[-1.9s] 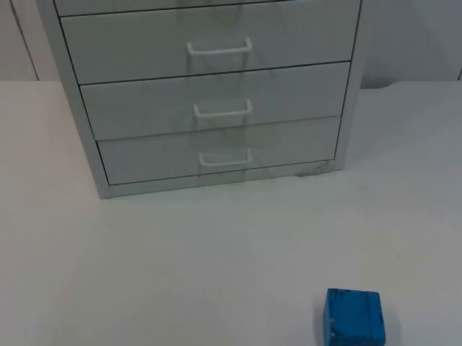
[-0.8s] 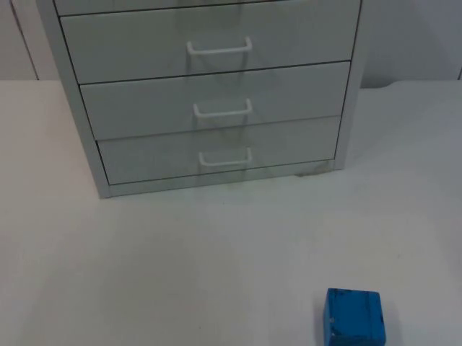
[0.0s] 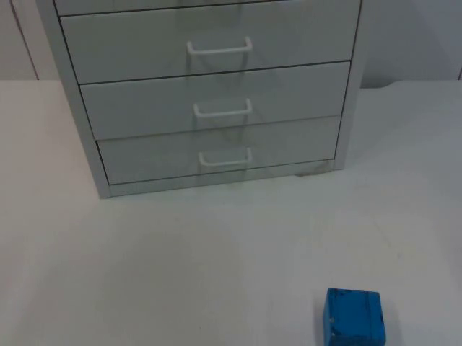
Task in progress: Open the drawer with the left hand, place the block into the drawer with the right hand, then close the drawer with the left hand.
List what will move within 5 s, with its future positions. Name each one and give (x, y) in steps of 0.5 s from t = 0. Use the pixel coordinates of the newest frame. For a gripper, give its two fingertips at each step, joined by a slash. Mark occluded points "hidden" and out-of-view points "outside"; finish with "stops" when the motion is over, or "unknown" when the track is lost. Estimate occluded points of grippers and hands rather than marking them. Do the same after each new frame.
grey drawer with white handle: (221, 150) (221, 150) (221, 150) (221, 150) (221, 150) (221, 150) (222, 154) (224, 160) (225, 166) (229, 175) (231, 181)
robot's left gripper: outside outside outside/(41, 169) (160, 148)/(186, 196) (226, 172)/(233, 219) (227, 162)/(233, 204) (229, 167)/(236, 205) (227, 173)/(228, 180) (235, 208)/(235, 212) (247, 238)/(248, 241) (247, 242)/(248, 245)

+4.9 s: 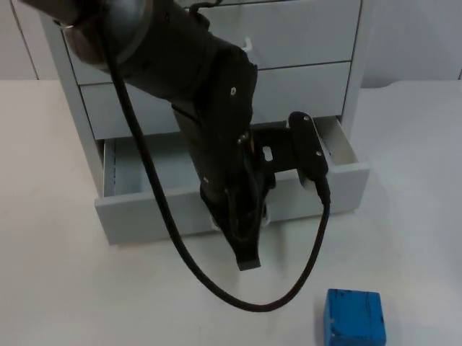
grey drawer with white handle: (230, 180) (232, 186) (233, 189) stops
robot's left gripper: (249, 243)/(249, 247) (248, 253)/(249, 257) (252, 262)/(253, 266) (259, 242)/(270, 294) (252, 169)/(278, 222) (152, 134)/(197, 168) outside/(11, 112) outside stops
robot's right gripper: outside outside outside outside outside outside outside outside outside outside (357, 336)/(388, 256)

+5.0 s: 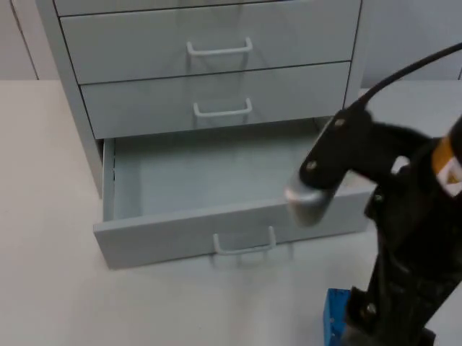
blue block: (354, 319) (354, 319) (354, 319) (354, 321) (345, 275) (320, 205) (308, 163) (292, 150) (266, 166) (259, 187) (259, 187)
robot's right gripper: (357, 336)/(388, 256) outside/(363, 294) outside/(354, 305) outside/(355, 313) (354, 331)/(357, 285) (319, 195)/(354, 168) (283, 145)/(323, 132) (285, 153)/(320, 148) (254, 170)/(286, 165) (256, 169)/(292, 163) (308, 146)/(352, 134)

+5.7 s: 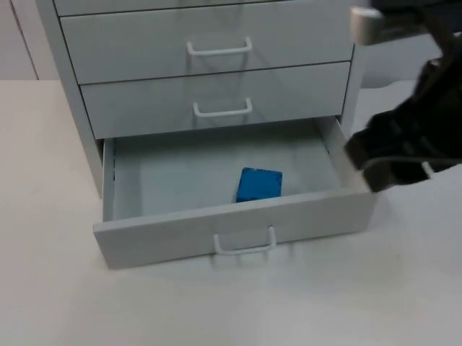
grey drawer with white handle: (233, 192) (233, 192) (233, 192) (233, 192) (233, 192) (233, 192) (233, 192) (233, 192) (233, 192) (229, 179) (223, 158)
robot's left gripper: outside outside outside outside outside (134, 200)/(146, 213) (186, 216)/(194, 233) (201, 250)/(201, 252) (212, 237)/(212, 238) (211, 201)/(211, 202) (176, 168)/(176, 168)
robot's right gripper: (382, 178)/(430, 165) outside outside outside outside outside outside outside outside outside outside

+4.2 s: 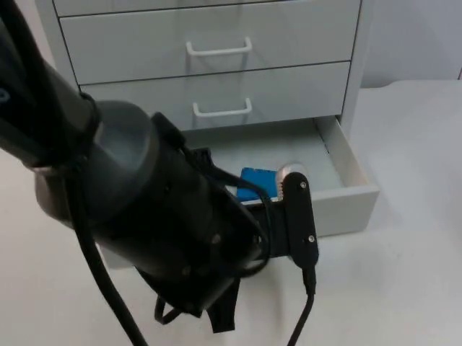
grey drawer with white handle: (233, 192) (227, 171) (222, 155) (221, 150) stops
robot's left gripper: (215, 238)/(215, 238) (192, 195)/(192, 195) (168, 151)/(168, 152) (175, 204)/(175, 204) (218, 228)/(218, 228) (84, 187)/(85, 187) outside outside stops

